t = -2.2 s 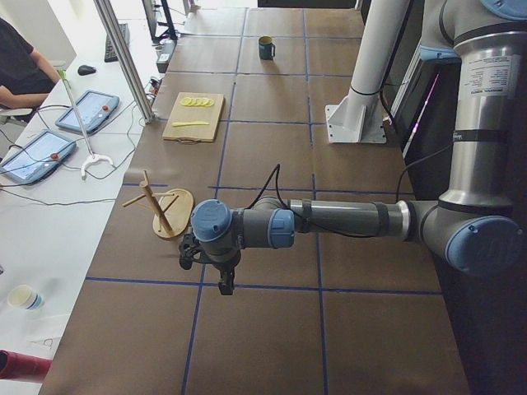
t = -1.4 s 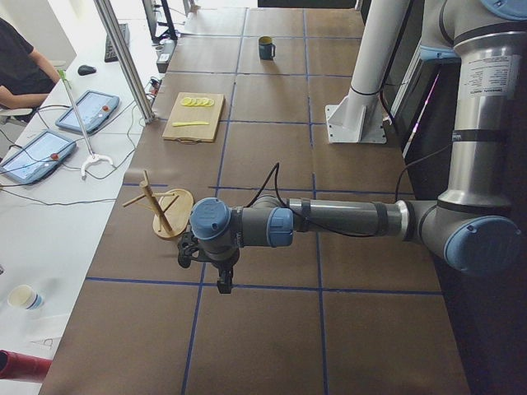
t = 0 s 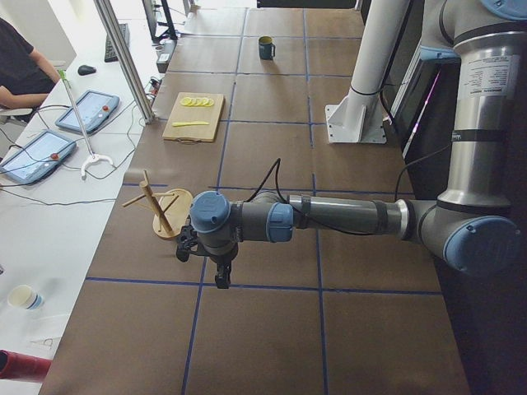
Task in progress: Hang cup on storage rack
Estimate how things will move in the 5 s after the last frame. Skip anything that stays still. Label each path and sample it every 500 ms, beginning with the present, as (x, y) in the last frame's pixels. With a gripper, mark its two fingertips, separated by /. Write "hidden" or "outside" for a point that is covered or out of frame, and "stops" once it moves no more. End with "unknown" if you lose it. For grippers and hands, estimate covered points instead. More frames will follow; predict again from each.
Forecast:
dark teal mug: (266, 48) (266, 48) (266, 48) (266, 48) (264, 48) (262, 48) (246, 46) (248, 64) (252, 85) (257, 107) (259, 114)
robot's right gripper: (260, 10)/(261, 4) (262, 26)/(264, 20) (266, 36)/(268, 29) (268, 43)/(269, 35) (266, 45)/(267, 41) (264, 43)/(264, 43) (250, 42)/(250, 41) (252, 63)/(253, 62) (264, 90)/(265, 90) (264, 105)/(265, 105) (264, 107)/(265, 105)

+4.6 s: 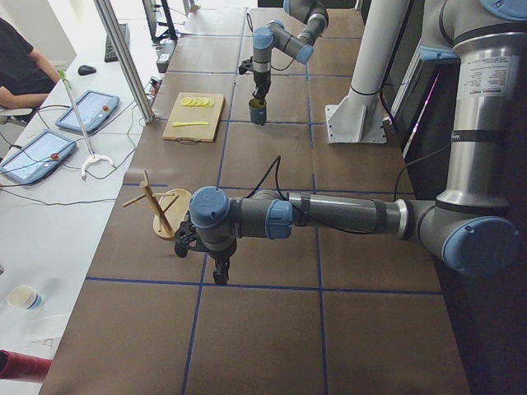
dark teal mug: (258, 112) (259, 114) (259, 114) hidden hidden hidden (259, 114) (259, 114) (259, 114) (258, 113) (236, 107)
robot's left gripper: (225, 278)/(229, 248) (224, 277)/(229, 248) (219, 250)/(227, 222) (225, 192)/(238, 169) (237, 151)/(253, 135) (241, 131)/(259, 120) (249, 128)/(266, 121) (258, 126)/(274, 118) (258, 125)/(274, 118) (261, 125)/(269, 120) (258, 117)/(261, 114)
robot's right gripper: (264, 106)/(265, 106) (263, 107)/(266, 104) (255, 98)/(264, 89) (245, 71)/(254, 64) (239, 47)/(245, 41) (239, 36)/(242, 28) (239, 29)/(240, 21) stops

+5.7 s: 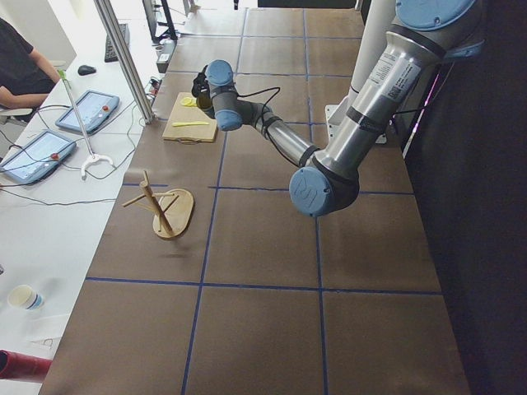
dark teal mug: (204, 97) (188, 109) (172, 120) (157, 130) (146, 140) (144, 145) (145, 150) (146, 155) (148, 160) (151, 165) (153, 169)
robot's left gripper: (222, 113)/(224, 108) (202, 110)/(202, 105) (188, 119)/(186, 113) (173, 125)/(170, 120) (159, 130)/(155, 127) (156, 136)/(153, 133) (157, 140)/(153, 137) (156, 143)/(152, 140) (159, 150)/(155, 147) (164, 155)/(160, 153) (166, 158)/(163, 156)
robot's right gripper: (237, 12)/(238, 4) (240, 7)/(241, 0) (240, 6)/outside (240, 5)/outside stops

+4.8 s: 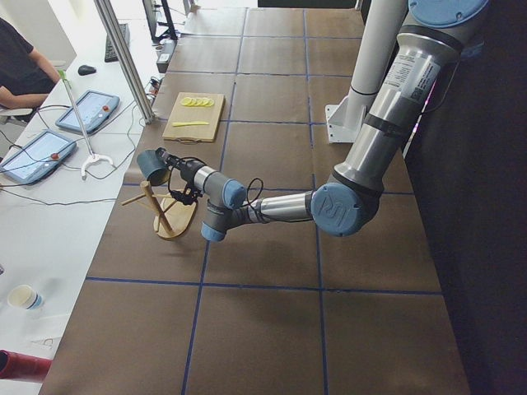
dark teal mug: (153, 167) (154, 171) (154, 175) (155, 178) (152, 181) (150, 183) stops
robot's left gripper: (165, 156)/(161, 154) (168, 162)/(164, 160) (169, 164)/(165, 163) (166, 168)/(162, 167) (166, 171)/(162, 169) (172, 177)/(157, 170) (174, 177)/(155, 169) (189, 176)/(171, 167) (192, 174)/(174, 159) (178, 185)/(165, 158) (172, 216)/(168, 184)

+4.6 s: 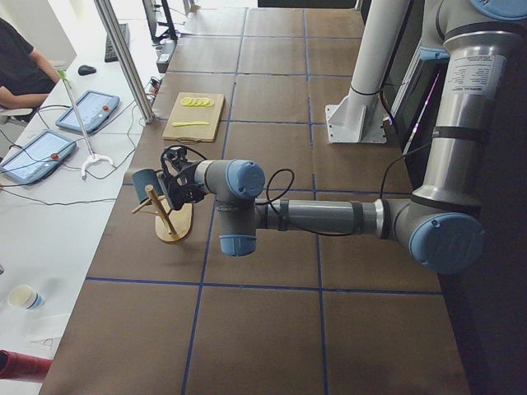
robot's left gripper: (175, 190)/(164, 161) (173, 225)/(170, 193) (174, 267)/(176, 236) (186, 298)/(192, 268) (206, 299)/(214, 270) (220, 300)/(227, 270) (219, 299)/(226, 269) (219, 299)/(226, 269) (221, 302)/(228, 272) (222, 294)/(228, 264) (223, 292)/(230, 262)
robot's right gripper: (243, 1)/outside (247, 3)/outside (248, 3)/outside (249, 4)/outside (254, 4)/outside (260, 2)/outside (266, 2)/outside stops

